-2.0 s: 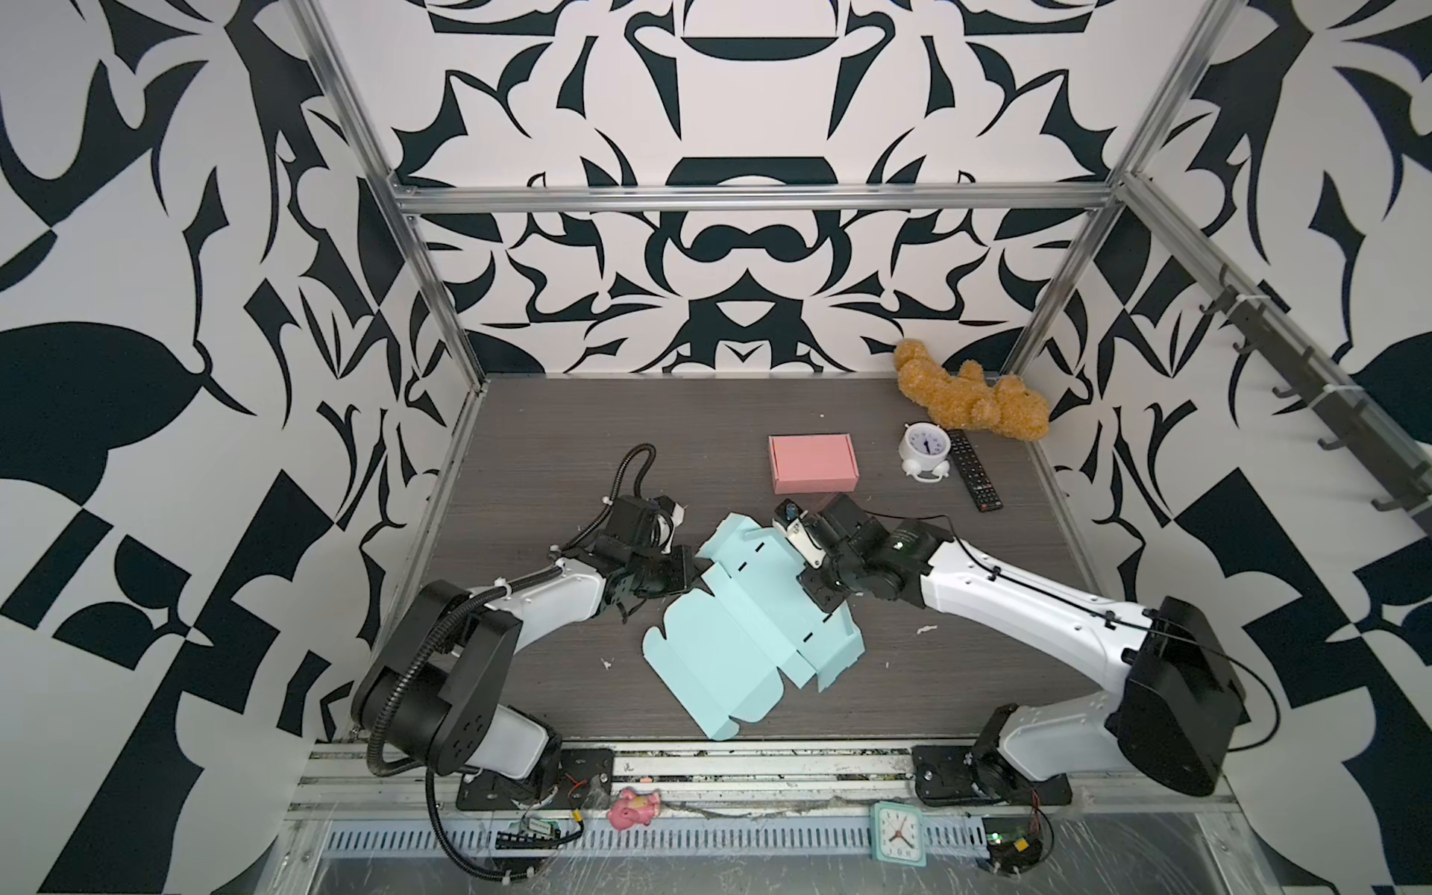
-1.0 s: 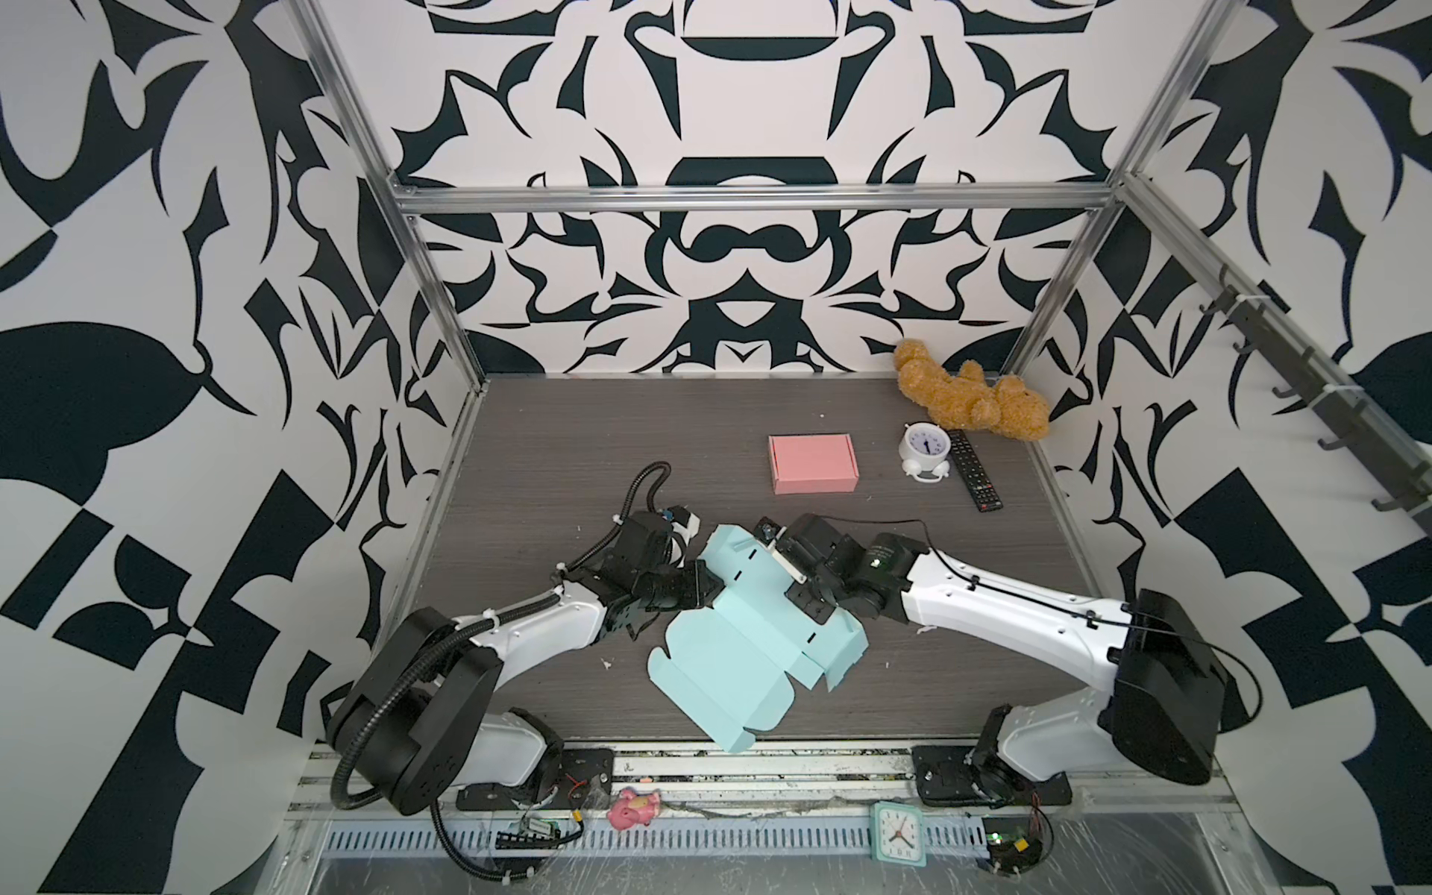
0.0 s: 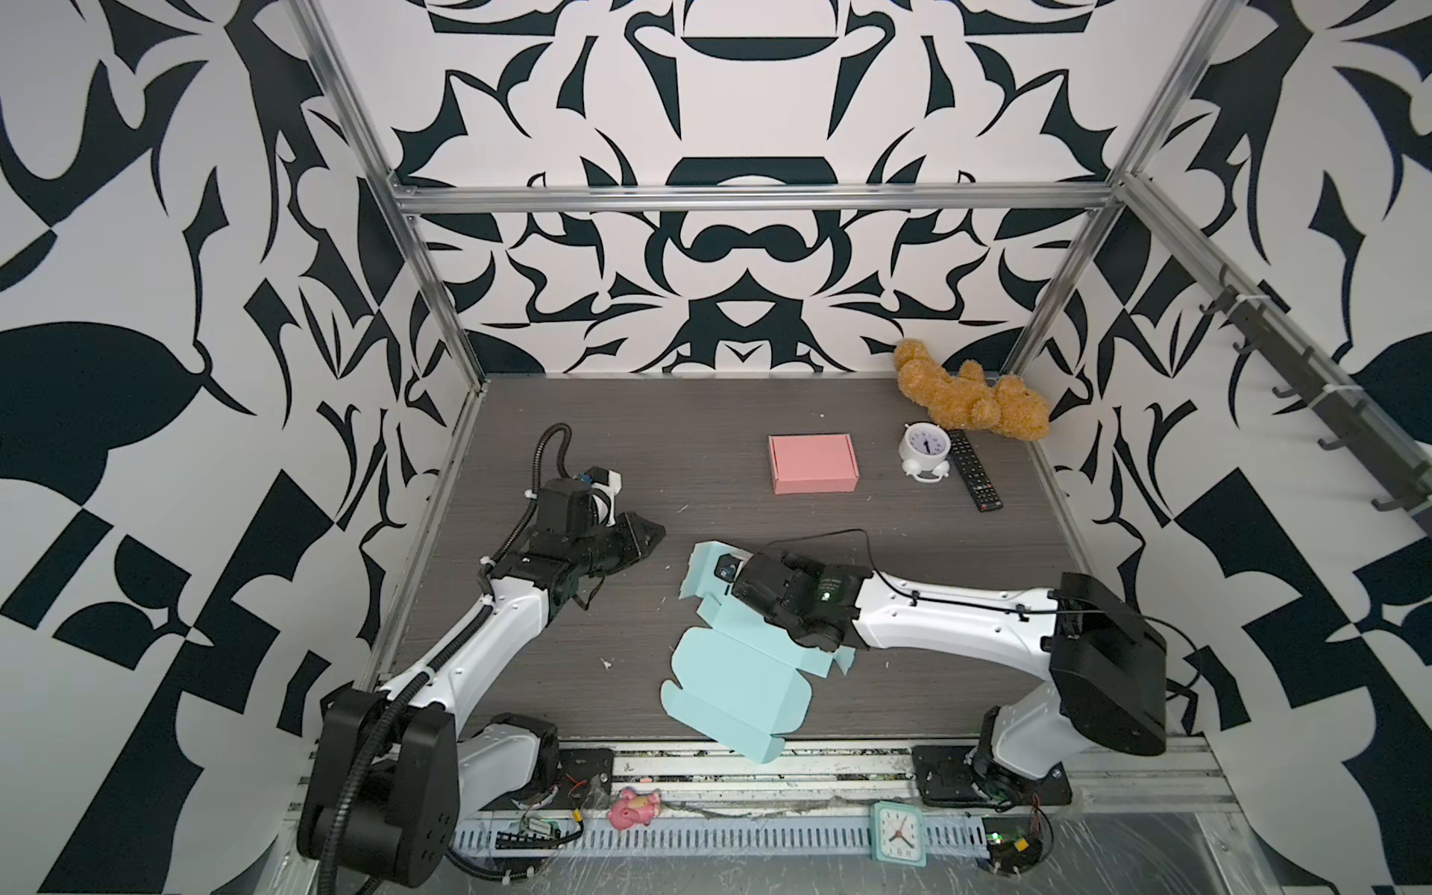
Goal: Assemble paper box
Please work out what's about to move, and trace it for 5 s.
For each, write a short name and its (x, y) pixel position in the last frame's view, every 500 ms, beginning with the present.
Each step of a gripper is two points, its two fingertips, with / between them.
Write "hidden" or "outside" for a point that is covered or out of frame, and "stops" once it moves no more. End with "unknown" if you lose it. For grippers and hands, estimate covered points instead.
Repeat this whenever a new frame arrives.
left gripper: (665, 528)/(660, 537) (676, 539)/(669, 550) (684, 549)/(677, 560) (682, 564)/(677, 579) (678, 586)/(674, 600) (683, 605)/(679, 620) (685, 625)/(682, 641) (685, 635)/(682, 650) (689, 635)/(686, 651) (695, 634)/(691, 651) (700, 631)/(696, 649)
right gripper: (732, 586)/(743, 600) (703, 593)/(714, 611) (691, 598)/(701, 616) (685, 605)/(694, 623) (685, 612)/(692, 628) (683, 618)/(691, 636) (681, 633)/(691, 650) (682, 644)/(693, 661) (684, 651)/(695, 668) (685, 659)/(697, 675) (687, 665)/(698, 680)

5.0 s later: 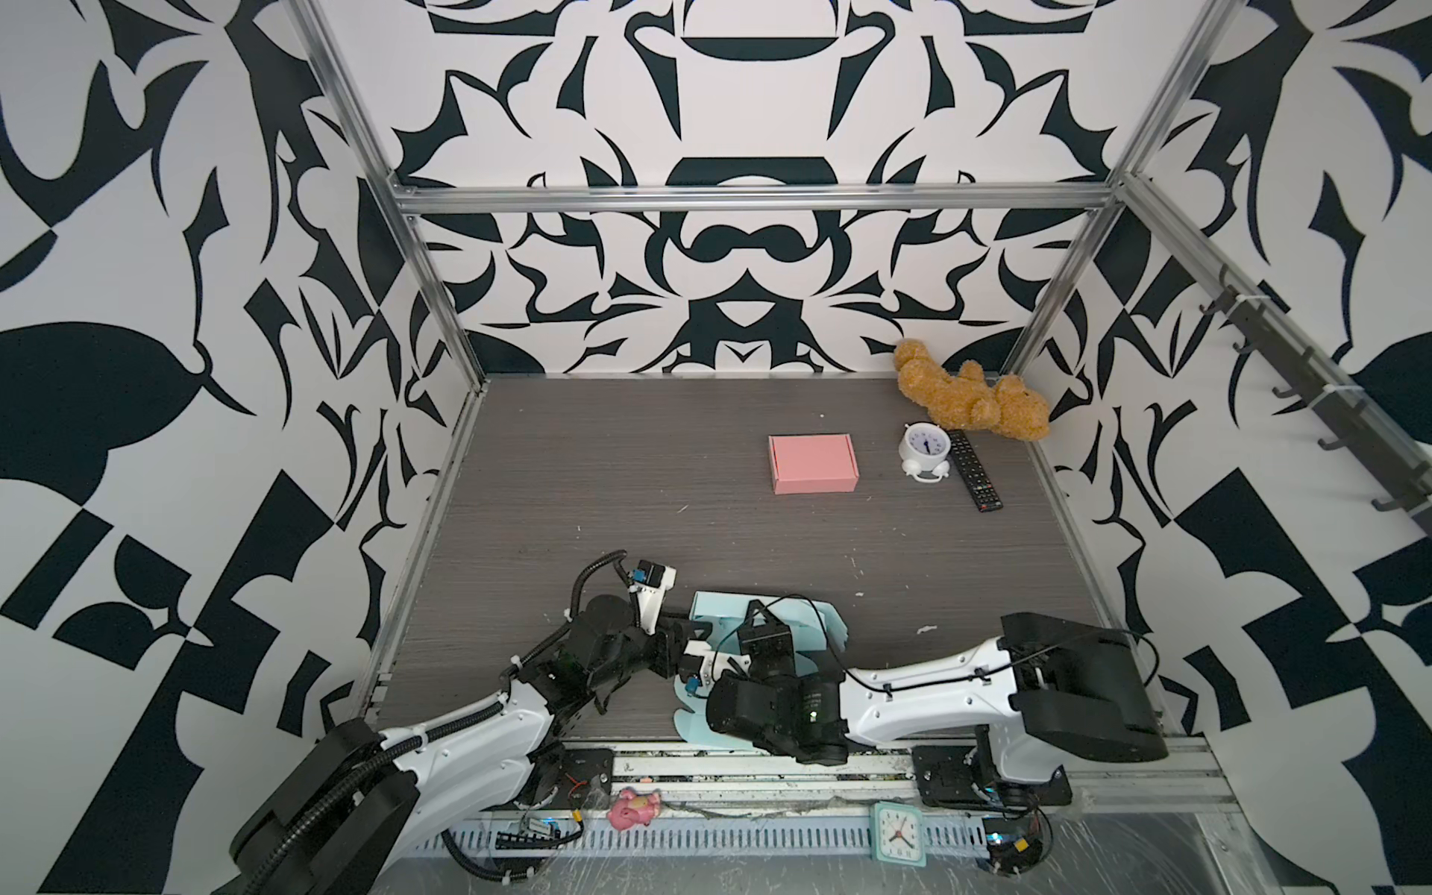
light blue paper box: (756, 665) (754, 665) (743, 673) (738, 671) (733, 669) (735, 665) (738, 663) (729, 666) (724, 668) stops
left gripper: (700, 631)/(696, 649) (712, 620)/(705, 640) (707, 611)/(696, 638) (703, 609)/(692, 638) (699, 607)/(688, 638) (705, 603)/(694, 634) (709, 600)/(699, 631) (704, 603)/(697, 635) stops
right gripper: (687, 665)/(698, 680) (687, 665)/(698, 680) (682, 673)/(696, 689) (714, 621)/(736, 648) (745, 568)/(775, 608) (736, 577)/(760, 603) (728, 584)/(747, 602) (725, 593)/(740, 609) (720, 598)/(734, 614) stops

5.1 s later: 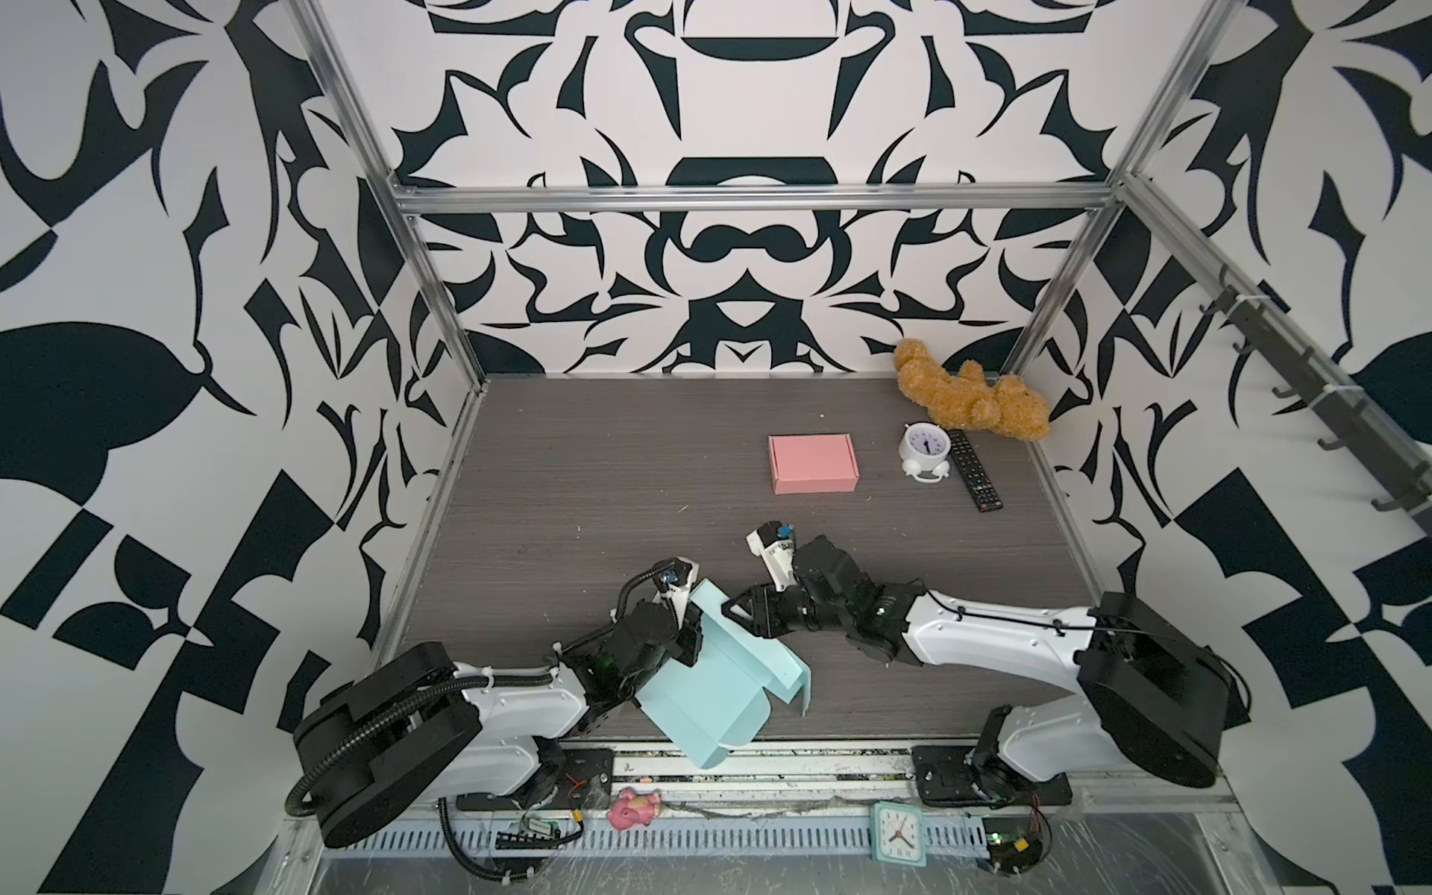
light blue paper box: (720, 673) (727, 662) (734, 651) (732, 641) (732, 640) (732, 640) (734, 637) (732, 624) (719, 606) stops
left gripper: (700, 613)/(696, 642) (700, 607)/(696, 635) (700, 602)/(696, 629) (703, 602)/(697, 622) (711, 602)/(705, 618) (709, 602)/(702, 618) (702, 599)/(697, 617) (689, 590)/(686, 610) (672, 574)/(677, 605) (671, 568)/(674, 599) (678, 568)/(676, 591)
right gripper: (723, 606)/(738, 624) (745, 590)/(764, 614) (767, 573)/(790, 604) (795, 582)/(811, 614) (791, 600)/(805, 624) (778, 602)/(794, 627) (771, 601)/(789, 628) (790, 580)/(806, 613) (794, 589)/(816, 627) (789, 588)/(808, 610) (780, 582)/(792, 577)

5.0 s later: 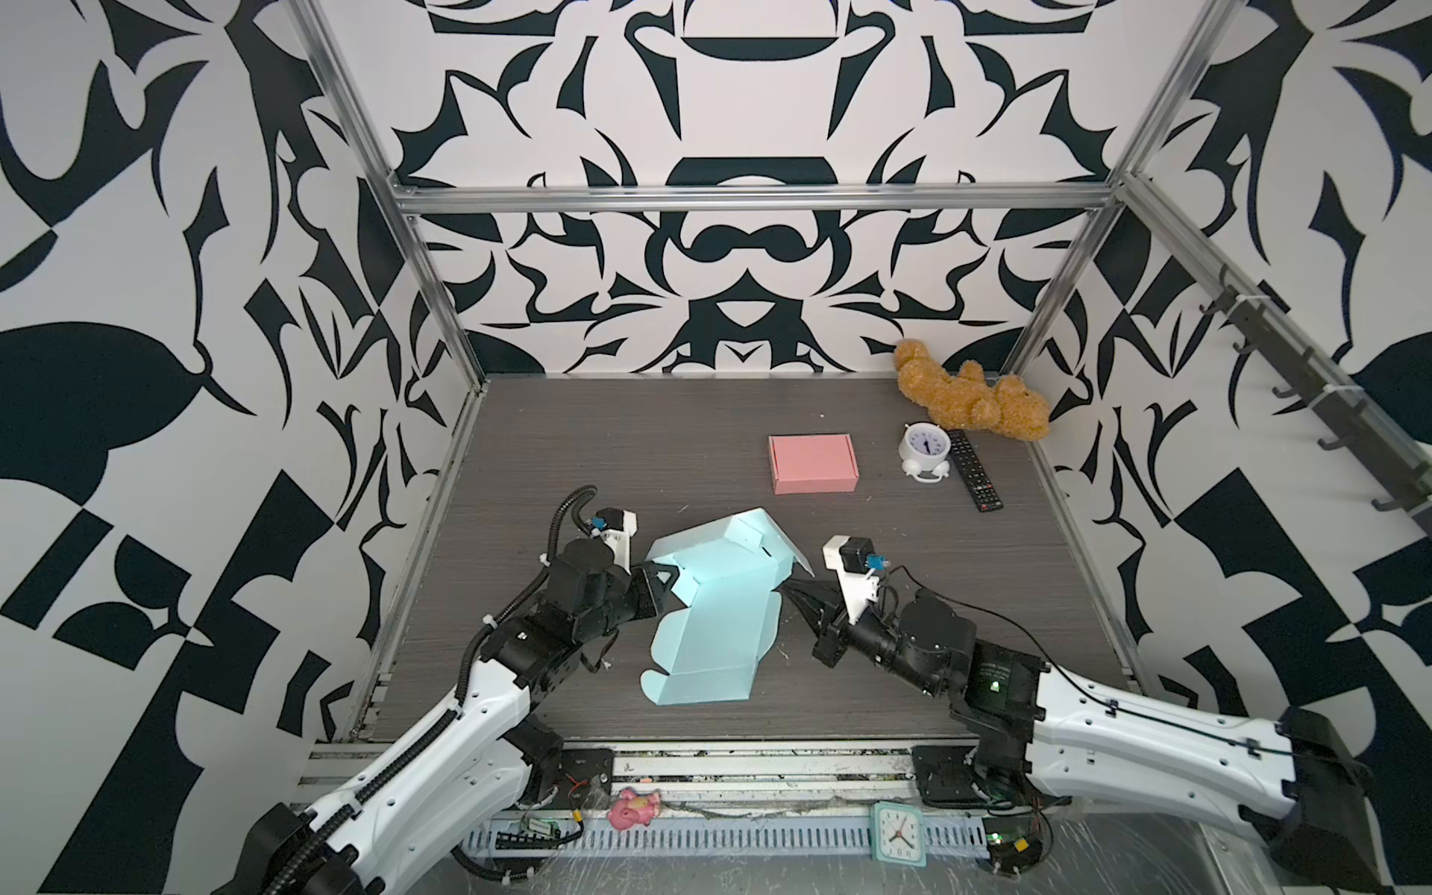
light blue paper box: (720, 602) (720, 600) (718, 605) (714, 614) (712, 624) (709, 631) (707, 631) (707, 625) (702, 624) stops
left gripper: (678, 568)/(676, 591) (680, 568)/(676, 591) (679, 568)/(677, 595) (678, 573)/(677, 598) (679, 580)/(676, 599) (680, 587)/(676, 600) (680, 588)/(676, 600) (679, 587)/(674, 600) (675, 588)/(670, 601) (669, 590)/(665, 606) (658, 589)/(659, 614)
right gripper: (781, 582)/(792, 577) (775, 579)/(784, 574) (773, 587)/(785, 577) (780, 593)/(794, 579) (789, 594)/(805, 578) (792, 595)/(809, 580) (770, 595)/(782, 595) (762, 588)/(773, 593) (752, 587)/(765, 594) (738, 593)/(752, 601) (727, 593)/(741, 609)

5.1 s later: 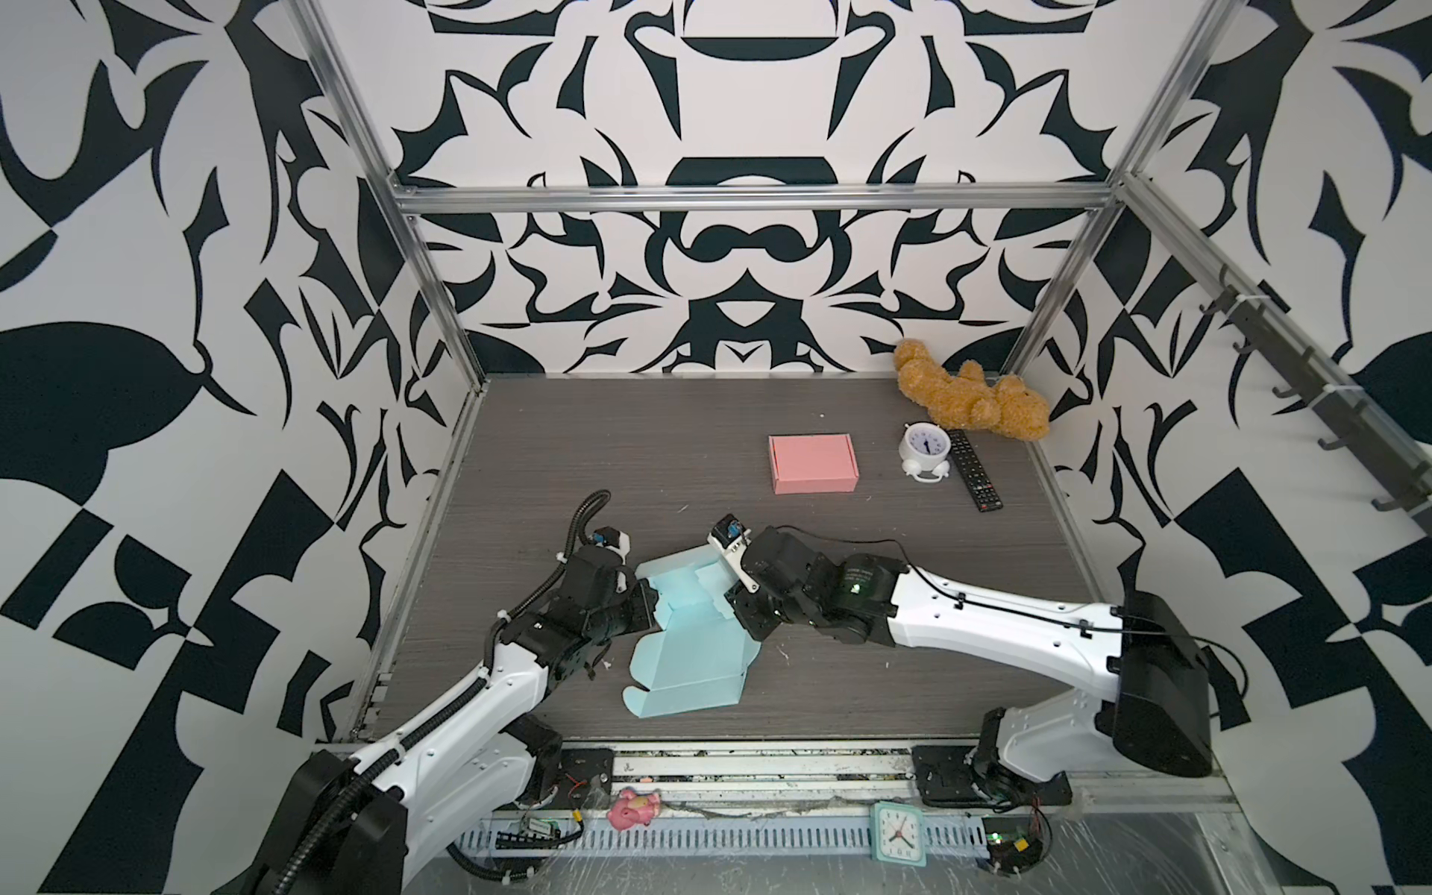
light blue paper box: (696, 629) (697, 630) (699, 632) (701, 633) (703, 630) (705, 624) (705, 624) (705, 625) (705, 629) (710, 638) (720, 650)
left gripper: (656, 588)/(658, 615) (658, 592)/(660, 617) (660, 595)/(663, 619) (663, 597)/(665, 620) (665, 597)/(667, 619) (665, 595)/(667, 618) (665, 595)/(667, 618) (665, 595)/(667, 618) (666, 595)/(668, 618) (674, 594)/(674, 618) (689, 593)/(685, 618)
right gripper: (725, 593)/(738, 611) (705, 598)/(717, 614) (685, 603)/(695, 617) (669, 606)/(677, 620) (665, 604)/(674, 618) (660, 595)/(669, 611) (660, 595)/(669, 611) (662, 598)/(671, 613) (667, 604)/(676, 619) (702, 585)/(715, 608) (754, 549)/(774, 586)

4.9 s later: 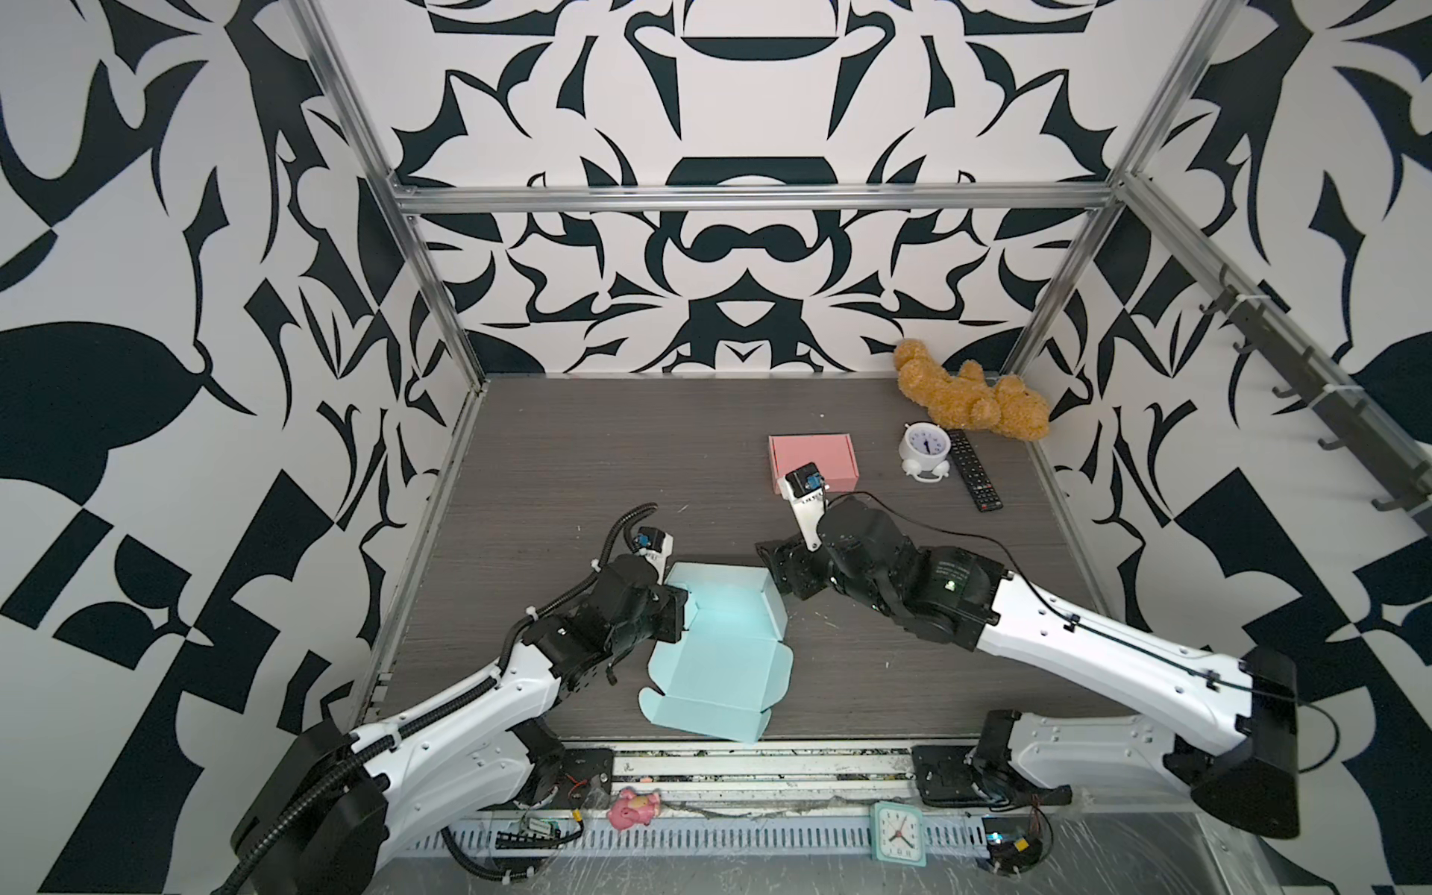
light blue paper box: (718, 649) (729, 656) (738, 662) (726, 660) (723, 658) (723, 658) (723, 658) (723, 658) (726, 653) (737, 633) (743, 618)
left gripper: (687, 593)/(682, 618) (705, 596)/(700, 620) (722, 600)/(716, 622) (719, 598)/(712, 622) (718, 597)/(712, 622) (720, 597)/(713, 622) (713, 594)/(706, 621) (695, 605)/(688, 641) (691, 611)/(677, 649) stops
right gripper: (756, 546)/(776, 584) (740, 568)/(759, 599) (725, 589)/(743, 613) (727, 598)/(749, 619) (737, 607)/(761, 628) (742, 600)/(765, 623) (732, 611)/(756, 638) (736, 611)/(756, 637) (735, 605)/(757, 632) (746, 596)/(768, 620) (763, 584)/(788, 606)

